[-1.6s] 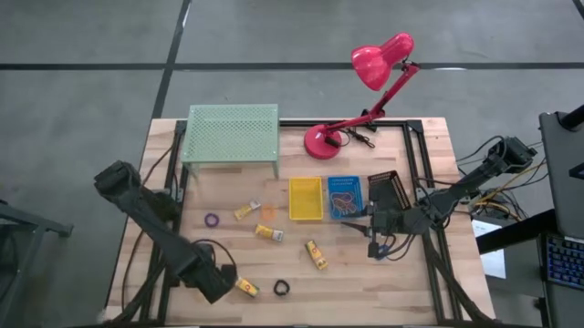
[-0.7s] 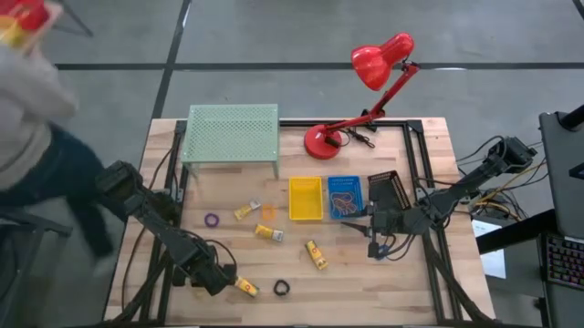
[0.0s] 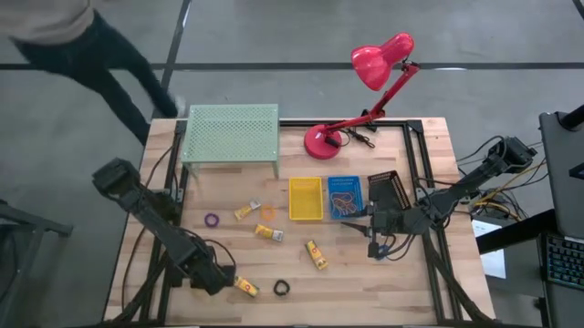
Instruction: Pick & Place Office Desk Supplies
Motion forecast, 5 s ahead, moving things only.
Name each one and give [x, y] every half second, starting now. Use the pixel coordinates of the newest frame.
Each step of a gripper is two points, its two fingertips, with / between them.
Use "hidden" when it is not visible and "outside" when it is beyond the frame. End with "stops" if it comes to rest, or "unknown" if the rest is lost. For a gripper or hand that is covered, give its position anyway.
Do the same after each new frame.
tan rubber band: hidden hidden hidden [235, 214] [249, 202] [274, 195] [298, 197] [311, 199] [323, 200] [334, 200] [344, 199]
robot's left gripper: [206, 288]/[206, 288] [206, 272]/[206, 272] [215, 245]/[215, 245] [233, 215]/[233, 215] [246, 199]/[247, 199] [271, 189]/[272, 189] [300, 195]/[300, 195] [310, 199]/[310, 200] [321, 201]/[321, 202] [337, 196]/[337, 196] [342, 199]/[342, 199]

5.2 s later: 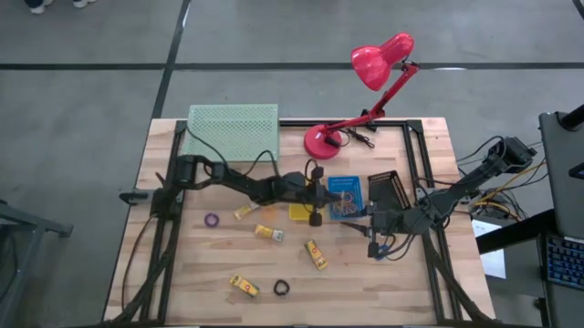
robot's left gripper: [341, 200]/[341, 200] [334, 201]/[334, 201] [333, 200]/[333, 202] [334, 200]/[334, 206] [333, 196]/[333, 206] [331, 194]/[332, 204] [334, 208]/[332, 218] [311, 205]/[312, 216] [273, 214]/[277, 225] [254, 215]/[261, 223] [242, 207]/[249, 215]

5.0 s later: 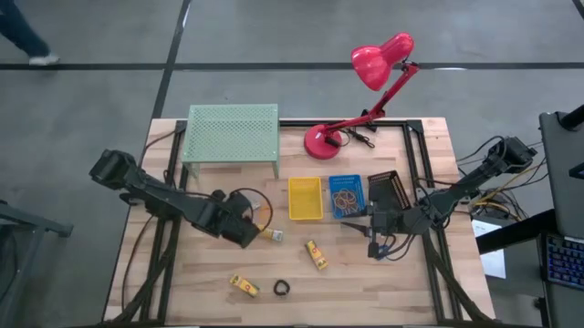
yellow glue tube with grey cap: [247, 210] hidden [247, 210] [247, 210] [247, 210] hidden hidden hidden hidden [277, 187] [297, 192]
robot's left gripper: [242, 207]/[249, 215] [242, 200]/[250, 209] [239, 200]/[250, 211] [240, 200]/[251, 212] [240, 202]/[250, 213] [242, 204]/[249, 212] [244, 205]/[249, 211] [251, 204]/[256, 209] [261, 191]/[268, 193] [278, 189]/[284, 192] [296, 195]/[301, 198]

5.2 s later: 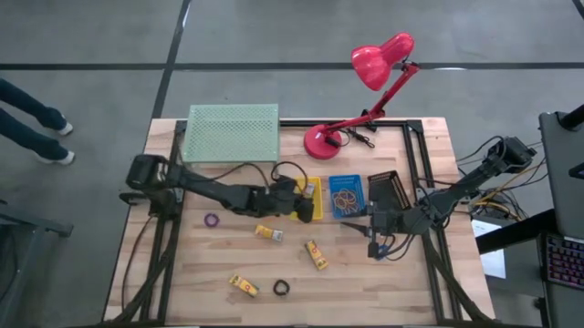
robot's left gripper: [306, 196]/[312, 199] [301, 197]/[309, 198] [297, 195]/[304, 195] [297, 198]/[305, 199] [295, 198]/[306, 199] [297, 196]/[310, 198] [300, 201]/[305, 215] [275, 212]/[278, 226] [265, 216]/[267, 230] [266, 226]/[265, 240] [271, 224]/[269, 237]

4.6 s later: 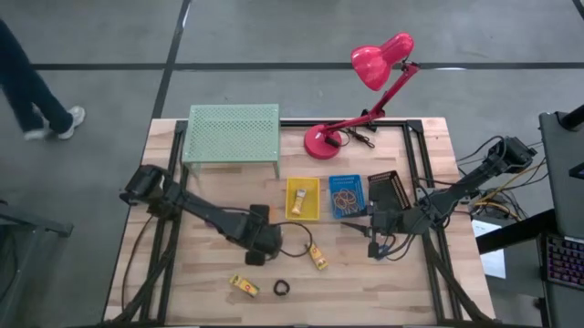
robot's left gripper: [267, 226]/[265, 240] [271, 225]/[269, 238] [270, 227]/[268, 238] [271, 228]/[270, 235] [284, 216]/[286, 224] [289, 193]/[294, 198] [290, 185]/[296, 188] [295, 190]/[301, 193] [300, 196]/[306, 199] [296, 196]/[302, 197] [292, 197]/[300, 199]

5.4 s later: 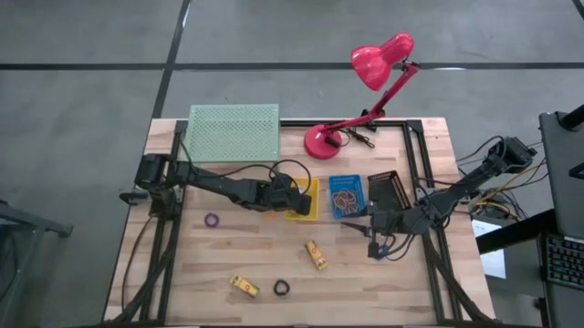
robot's left gripper: [291, 196]/[303, 199] [299, 206]/[304, 220] [285, 216]/[288, 231] [261, 247]/[258, 263] [251, 258]/[248, 274] [247, 272]/[240, 288] [246, 274]/[240, 289] [247, 275]/[241, 290] stops

